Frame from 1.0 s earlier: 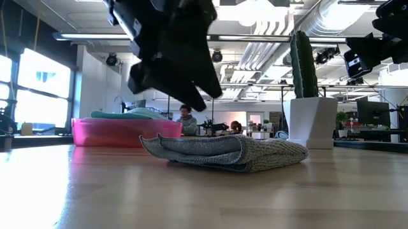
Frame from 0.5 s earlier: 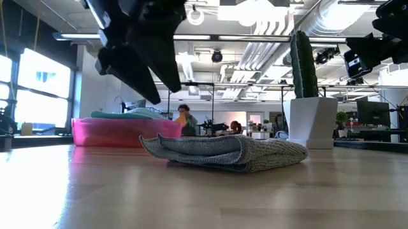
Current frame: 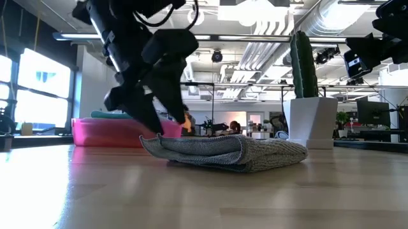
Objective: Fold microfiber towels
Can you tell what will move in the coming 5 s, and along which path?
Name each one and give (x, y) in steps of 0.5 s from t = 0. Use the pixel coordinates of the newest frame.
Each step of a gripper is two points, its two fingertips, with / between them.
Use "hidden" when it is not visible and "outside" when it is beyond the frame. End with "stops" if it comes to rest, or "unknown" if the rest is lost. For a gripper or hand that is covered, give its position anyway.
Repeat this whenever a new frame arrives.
gray microfiber towel: (226, 153) (226, 153) (240, 154) (250, 154) (267, 145) (221, 126) (174, 106) (141, 105) (132, 107) (132, 109) (131, 110)
robot's left gripper: (162, 131)/(182, 121) (181, 142)/(201, 121) (198, 156)/(220, 133) (211, 165)/(219, 159) (235, 136)/(235, 135) (212, 110)/(212, 110) (170, 86)/(170, 86) (125, 97)/(125, 97) (114, 101)/(117, 103) (114, 73)/(123, 74) (114, 65)/(123, 62)

